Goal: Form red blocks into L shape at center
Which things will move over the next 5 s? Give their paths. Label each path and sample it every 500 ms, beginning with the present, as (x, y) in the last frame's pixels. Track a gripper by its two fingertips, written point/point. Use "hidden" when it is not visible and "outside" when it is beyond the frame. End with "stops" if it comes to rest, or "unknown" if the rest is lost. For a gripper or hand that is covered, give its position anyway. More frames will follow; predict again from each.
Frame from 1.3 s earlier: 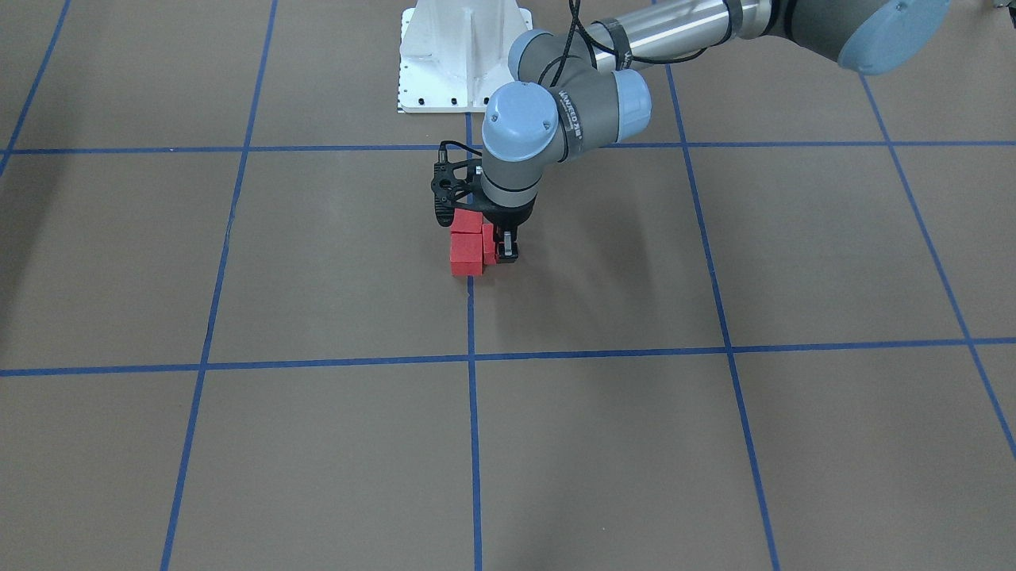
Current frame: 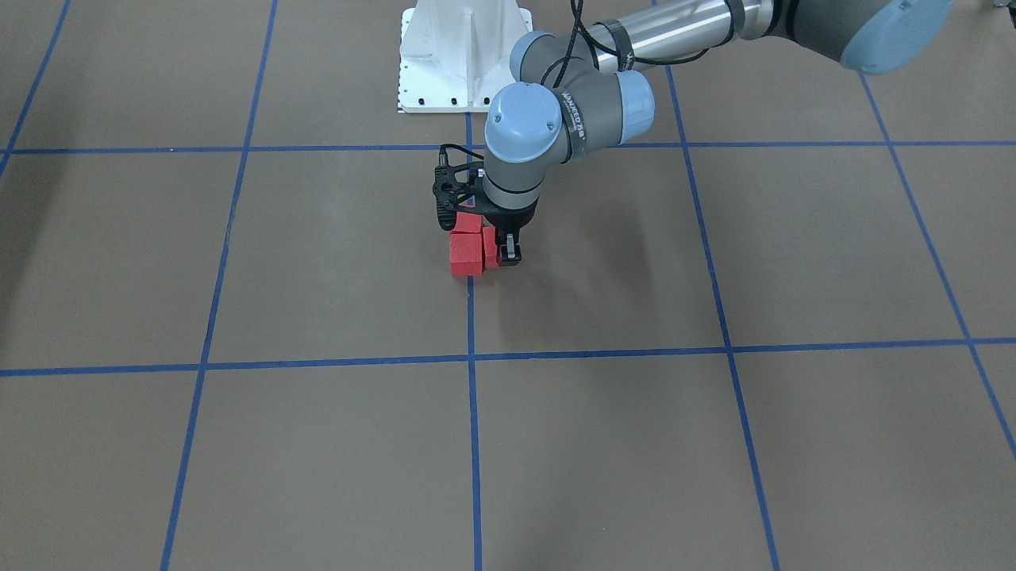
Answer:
robot's left gripper: (501, 263)/(499, 235) (503, 264)/(500, 236) (503, 264)/(500, 236) (501, 267)/(499, 239) (501, 271)/(498, 243) (501, 271)/(498, 243) (500, 270)/(498, 242) (499, 269)/(497, 241) (499, 271)/(496, 238) (496, 273)/(492, 224) (588, 315)/(571, 264)

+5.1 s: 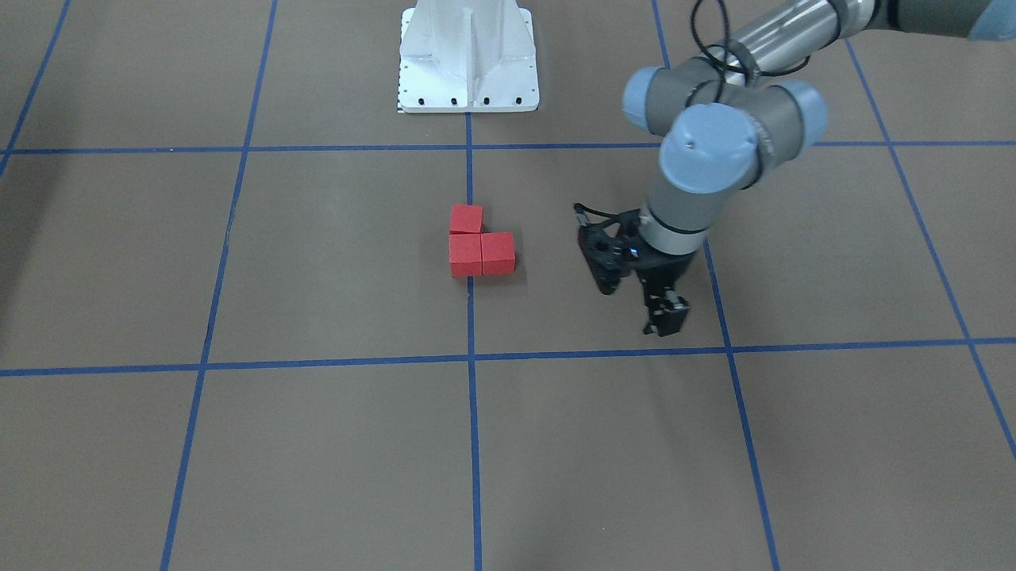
robot's left gripper: (646, 331)/(622, 280) (967, 314)/(906, 277) outside outside outside outside outside stops

